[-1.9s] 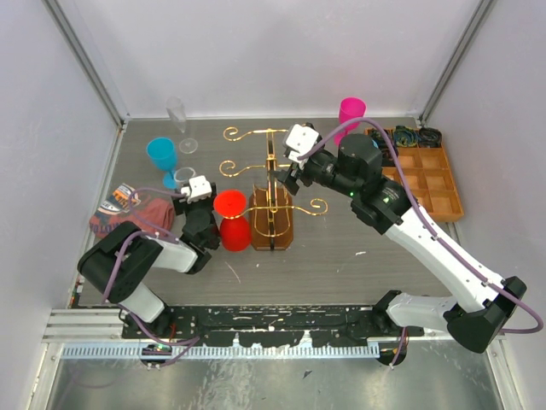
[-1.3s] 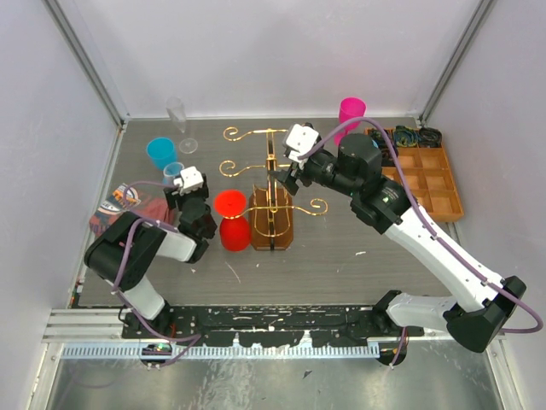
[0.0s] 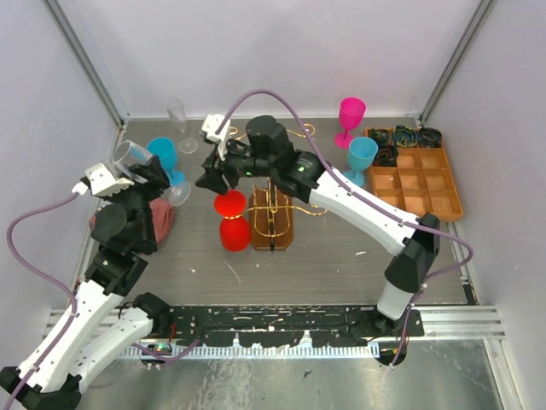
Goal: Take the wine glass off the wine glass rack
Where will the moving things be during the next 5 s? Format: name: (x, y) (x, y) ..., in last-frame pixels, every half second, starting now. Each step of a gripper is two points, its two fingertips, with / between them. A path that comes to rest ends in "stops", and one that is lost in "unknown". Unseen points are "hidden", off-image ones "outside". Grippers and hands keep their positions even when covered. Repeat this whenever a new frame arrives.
clear wine glass: (149, 169) (149, 175) (141, 169) (140, 170) (139, 173) (153, 176) (174, 186) (183, 188) (185, 191) stops
robot's left gripper: (129, 168)/(153, 156) (130, 173)/(154, 161) (125, 168)/(148, 157) (124, 169)/(147, 158) (122, 173)/(145, 162) (136, 177)/(160, 167) (158, 186)/(181, 178) (165, 183)/(188, 175) (169, 188)/(191, 180) (165, 185)/(192, 174) (149, 188)/(178, 173)
robot's right gripper: (196, 183)/(202, 167) (168, 194)/(170, 184) (158, 205)/(158, 204) (157, 197)/(158, 195) (161, 185)/(161, 184) (192, 184)/(193, 180) (281, 160)/(285, 157) (289, 160)/(292, 158) (294, 158)/(298, 155) (294, 160)/(298, 157) (289, 162)/(295, 158)

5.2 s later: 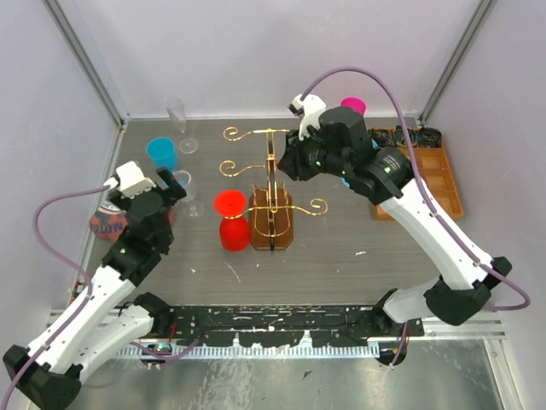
red wine glass: (233, 221) (233, 221) (233, 221) (230, 217) (229, 213) (240, 210) (247, 192) (240, 164) (246, 115) (282, 96) (314, 91)
robot's right gripper: (278, 165)/(284, 163) (248, 193)/(252, 190) (242, 199)/(250, 196) (238, 202)/(245, 201) (232, 201)/(232, 201) (239, 202)/(239, 202) (259, 180)/(259, 180) (249, 153)/(249, 153) (265, 106)/(265, 106) (273, 94)/(273, 94) (299, 98)/(299, 97)

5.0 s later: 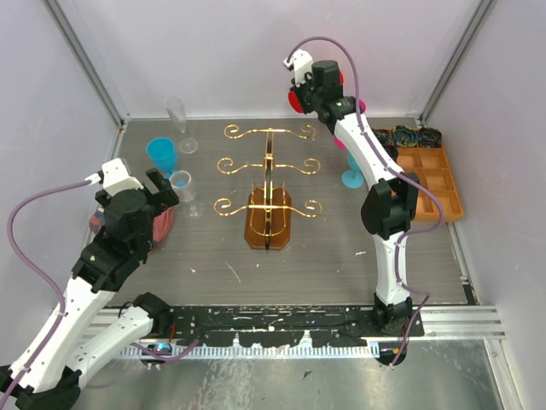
red wine glass: (317, 91) (331, 95) (332, 99) (330, 103) (320, 109) (315, 112) (313, 116) (312, 119) (310, 121) stops
robot's right gripper: (299, 98)/(300, 98) (313, 111)/(314, 111) (319, 120)/(319, 120) (317, 123)/(317, 122) (304, 135)/(304, 135) (303, 137)/(303, 137) (305, 146)/(305, 144) (303, 147)/(308, 134) (301, 158)/(308, 142) (300, 164)/(307, 149) (302, 171)/(313, 152)

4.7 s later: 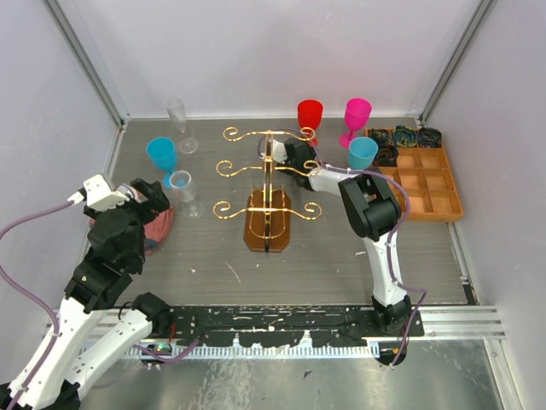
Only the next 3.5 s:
robot's left gripper: (126, 197)/(156, 181) (127, 197)/(158, 181) (132, 197)/(163, 182) (135, 197)/(165, 183) (137, 197)/(167, 183) (140, 200)/(170, 186) (141, 208)/(170, 193) (147, 207)/(177, 193)
robot's right gripper: (300, 166)/(308, 151) (304, 175)/(315, 155) (310, 185)/(322, 167) (312, 196)/(325, 180) (311, 212)/(328, 196) (319, 236)/(339, 224) (323, 234)/(347, 223) (337, 219)/(366, 211)

